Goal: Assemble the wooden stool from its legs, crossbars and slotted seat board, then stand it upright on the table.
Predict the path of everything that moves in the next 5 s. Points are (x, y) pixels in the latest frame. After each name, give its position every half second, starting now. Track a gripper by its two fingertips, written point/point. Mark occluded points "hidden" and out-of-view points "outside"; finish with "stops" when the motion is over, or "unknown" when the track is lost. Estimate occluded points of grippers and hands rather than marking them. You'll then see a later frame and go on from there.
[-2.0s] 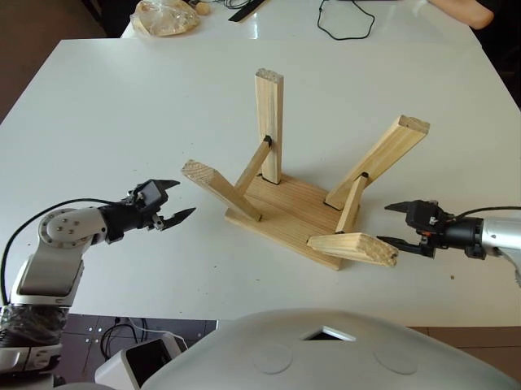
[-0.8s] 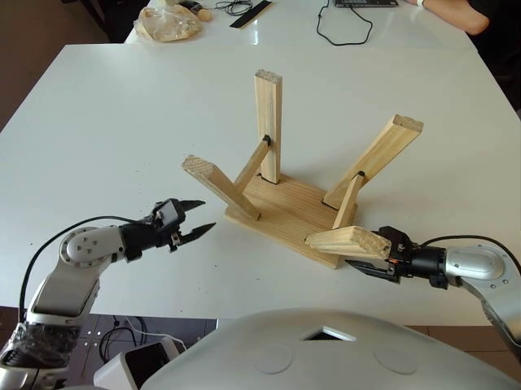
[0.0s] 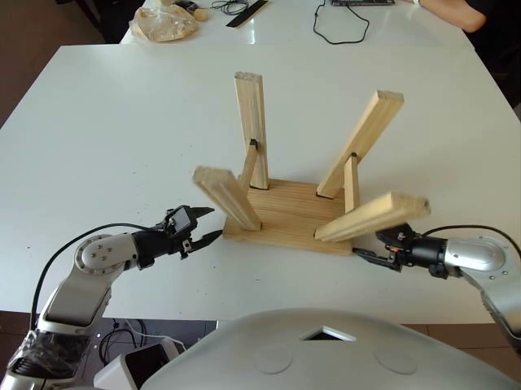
wooden stool: (296, 187) (296, 163) (294, 184) (294, 184) (294, 184) (295, 184) (292, 176) (285, 155) (280, 176) (277, 188) (276, 188)
left gripper: (215, 210)/(223, 231) (199, 192)/(212, 214) (201, 199)/(212, 225) (210, 208)/(221, 232) (220, 218)/(230, 240) (228, 230)/(234, 241) (230, 225)/(236, 237) (239, 216)/(241, 228) (228, 235)/(230, 249) (208, 247)/(210, 260) (190, 244)/(191, 254)
right gripper: (361, 227)/(353, 249) (379, 195)/(372, 224) (380, 199)/(375, 231) (366, 211)/(362, 240) (352, 223)/(348, 250) (347, 233)/(346, 245) (349, 225)/(346, 238) (356, 204)/(352, 218) (355, 211)/(352, 228) (347, 224)/(342, 248) (327, 235)/(318, 266)

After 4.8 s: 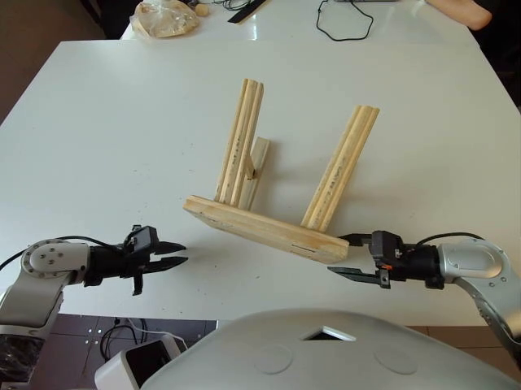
wooden stool: (277, 188) (275, 187) (270, 180) (264, 136) (353, 61) (376, 71) (386, 75) stops
left gripper: (186, 248)/(188, 258) (195, 238)/(196, 249) (201, 231)/(204, 241) (191, 215)/(196, 224) (191, 207)/(197, 215) (191, 208)/(197, 215) (192, 207)/(198, 215) (197, 195)/(204, 201) (205, 175)/(213, 180) (212, 156)/(222, 158) (212, 155)/(220, 155)
right gripper: (335, 238)/(327, 268) (314, 231)/(304, 262) (311, 236)/(306, 249) (305, 180)/(296, 186) (374, 64)/(375, 50) (391, 73)/(394, 59) (398, 87)/(403, 64) (398, 112)/(394, 88) (396, 141)/(376, 129) (394, 170)/(358, 169) (392, 157)/(356, 161)

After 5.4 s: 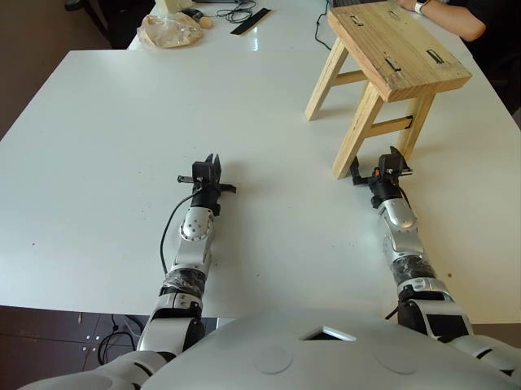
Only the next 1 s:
left gripper: (212, 154)/(217, 154) (208, 155)/(224, 156) (210, 155)/(233, 158)

